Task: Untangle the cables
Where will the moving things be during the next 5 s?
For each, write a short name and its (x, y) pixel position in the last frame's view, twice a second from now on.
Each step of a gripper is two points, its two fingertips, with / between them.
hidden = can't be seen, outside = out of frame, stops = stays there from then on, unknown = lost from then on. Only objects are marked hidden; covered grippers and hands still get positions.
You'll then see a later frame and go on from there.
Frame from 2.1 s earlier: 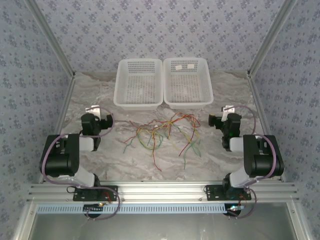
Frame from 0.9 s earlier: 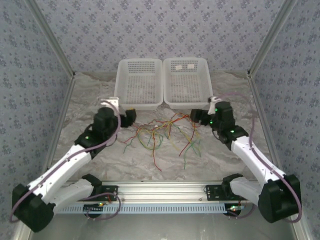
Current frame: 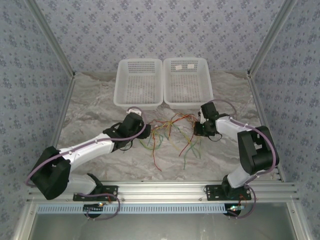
red cable: (183, 120) (183, 120) (183, 121) (183, 121) (182, 118) (180, 108) (173, 91) (168, 96) (166, 102) (163, 102) (160, 102)
yellow-green cable: (181, 124) (181, 124) (181, 124) (181, 125) (180, 122) (178, 112) (172, 96) (168, 99) (166, 106) (164, 106) (162, 106)
red cable: (184, 130) (184, 131) (184, 131) (184, 131) (184, 127) (182, 113) (176, 100) (171, 107) (169, 116) (167, 119) (166, 120)
yellow-green cable: (186, 131) (186, 132) (186, 132) (186, 133) (185, 129) (182, 117) (178, 102) (173, 108) (171, 115) stops
robot's left gripper: (134, 126)/(147, 127) (132, 122)/(146, 123) (137, 114)/(149, 117) (141, 117)/(153, 122) (141, 120)/(153, 125) (138, 116)/(151, 121) (137, 109)/(149, 114) (136, 106)/(147, 113) (140, 107)/(151, 119) (151, 110)/(151, 110) (147, 108)/(147, 108)
robot's right gripper: (196, 132)/(199, 133) (197, 125)/(197, 125) (187, 112)/(188, 112) (195, 131)/(202, 133) (195, 136)/(195, 136) (192, 116)/(192, 116) (188, 106)/(189, 106) (182, 116)/(182, 116) (180, 120)/(180, 120) (179, 122)/(179, 122) (182, 119)/(195, 112)

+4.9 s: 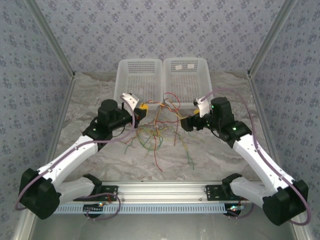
red cable: (162, 103) (156, 98) (149, 88) (149, 76) (149, 74) (150, 77) (155, 90) (160, 111) (162, 116) stops
yellow-green cable: (162, 106) (158, 102) (154, 89) (159, 73) (158, 69) (159, 72) (164, 87) (172, 117) (174, 119) (171, 117) (164, 111)
robot's left gripper: (147, 107)/(148, 107) (145, 104)/(146, 104) (143, 96)/(144, 96) (146, 83)/(146, 82) (146, 79)/(146, 78) (147, 83)/(147, 82) (143, 88)/(144, 83) (146, 94)/(155, 101) (161, 105)/(168, 115) (169, 114)/(169, 114) (154, 102)/(154, 103)
robot's right gripper: (181, 120)/(194, 113) (180, 116)/(189, 109) (170, 114)/(175, 109) (166, 111)/(169, 109) (151, 115)/(155, 110) (147, 104)/(149, 102) (155, 103)/(155, 103) (161, 116)/(161, 116) (161, 123)/(161, 123) (162, 124)/(162, 123) (166, 120)/(166, 120)

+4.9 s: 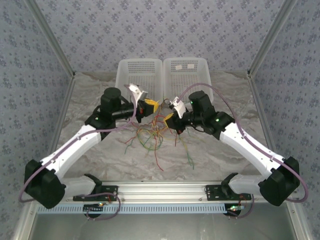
red cable: (162, 117) (176, 108) (198, 93) (185, 98) (179, 100) (191, 94) (203, 88) (214, 87) (214, 90) (201, 86) (199, 85)
yellow-green cable: (165, 112) (167, 103) (189, 87) (180, 100) (175, 107) (178, 101) (169, 93) (148, 85) (136, 82) (126, 83) (138, 81)
robot's left gripper: (158, 105)/(158, 105) (140, 99)/(140, 99) (130, 94)/(130, 94) (149, 84)/(161, 96) (164, 95)/(172, 105) (165, 99)/(165, 100) (159, 105)/(159, 105) (111, 83)/(112, 83) (116, 70)/(116, 70) (128, 70)/(128, 70) (140, 68)/(141, 68)
robot's right gripper: (164, 121)/(165, 121) (178, 105)/(179, 105) (200, 92)/(200, 92) (181, 97)/(181, 97) (176, 100)/(177, 99) (185, 96)/(186, 96) (210, 83)/(210, 83) (234, 82)/(234, 82) (221, 80)/(221, 80) (210, 76)/(211, 76) (207, 74)/(207, 74)

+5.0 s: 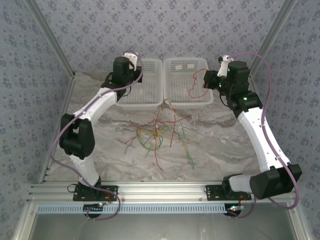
red cable: (199, 85) (193, 83) (188, 81) (182, 78) (178, 80) (180, 80) (182, 79) (184, 78) stops
yellow-green cable: (138, 81) (154, 79) (147, 83) (143, 89) (141, 90) (139, 87) (140, 82) (143, 84) (144, 86) (141, 85) (139, 84)
robot's left gripper: (140, 68)/(141, 68) (152, 70)/(153, 70) (146, 79)/(146, 79) (142, 88)/(143, 88) (143, 90)/(143, 90) (138, 89)/(143, 88) (130, 70)/(139, 69) (141, 75)/(147, 75) (141, 83)/(149, 85) (132, 84)/(145, 85) (143, 79)/(147, 80)
robot's right gripper: (206, 73)/(207, 73) (203, 73)/(203, 73) (196, 72)/(197, 72) (188, 69)/(188, 69) (183, 81)/(183, 81) (184, 77)/(187, 78) (190, 66)/(196, 67) (184, 70)/(191, 70) (182, 71)/(190, 71) (182, 73)/(190, 73) (180, 74)/(188, 74)

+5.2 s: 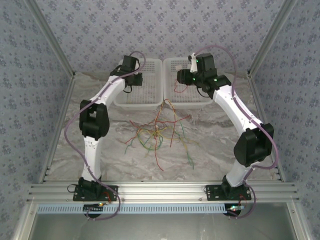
white plastic basket: (139, 83) (139, 83) (139, 83) (139, 83) (139, 83) (141, 84) (146, 84) (146, 83) (145, 83) (144, 82) (140, 82)
yellow-green cable: (138, 84) (135, 84) (141, 85) (142, 86) (142, 87) (143, 81) (145, 74) (144, 81) (145, 81) (145, 80) (142, 80)
yellow-green cable: (168, 117) (168, 117) (168, 117) (168, 117) (168, 117) (169, 118) (173, 120) (177, 122) stops
robot's left gripper: (137, 80)/(139, 80) (138, 70)/(138, 70) (143, 81)/(143, 82) (143, 85)/(143, 86) (143, 86)/(143, 87) (139, 83)/(143, 89) (120, 80)/(129, 86) (130, 87)/(142, 92) (148, 105)/(151, 106) (145, 110)/(146, 110) (141, 109)/(143, 110)
robot's right gripper: (179, 75)/(187, 75) (173, 74)/(181, 73) (149, 80)/(155, 71) (144, 87)/(146, 76) (141, 87)/(142, 79) (145, 75)/(145, 74) (147, 62)/(147, 62) (146, 79)/(156, 73) (179, 45)/(192, 45) (189, 103)/(195, 104) (182, 123)/(191, 124)

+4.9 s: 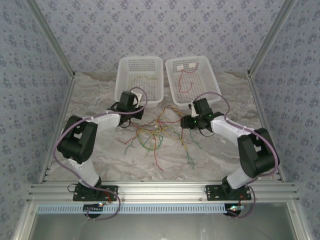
red cable: (170, 121) (167, 121) (164, 111) (161, 101) (158, 93) (157, 89) (158, 89) (166, 92) (165, 95) (165, 97) (165, 97)
yellow-green cable: (177, 122) (173, 122) (169, 113) (165, 103) (162, 94) (161, 92) (162, 91) (166, 93) (165, 96) (165, 100) (165, 100)
robot's left gripper: (140, 109)/(142, 109) (133, 108)/(140, 109) (133, 107)/(144, 111) (146, 99)/(153, 105) (143, 106)/(151, 110) (140, 109)/(150, 112) (145, 110)/(146, 110) (146, 106)/(147, 106) (149, 106)/(149, 106) stops
robot's right gripper: (183, 123)/(191, 123) (182, 125)/(182, 125) (180, 106)/(181, 106) (178, 100)/(178, 100) (176, 94)/(177, 94) (173, 92)/(173, 92) (176, 96)/(177, 96) (186, 108)/(192, 109) (188, 117)/(195, 118) (167, 118)/(171, 119) (170, 116)/(174, 117)

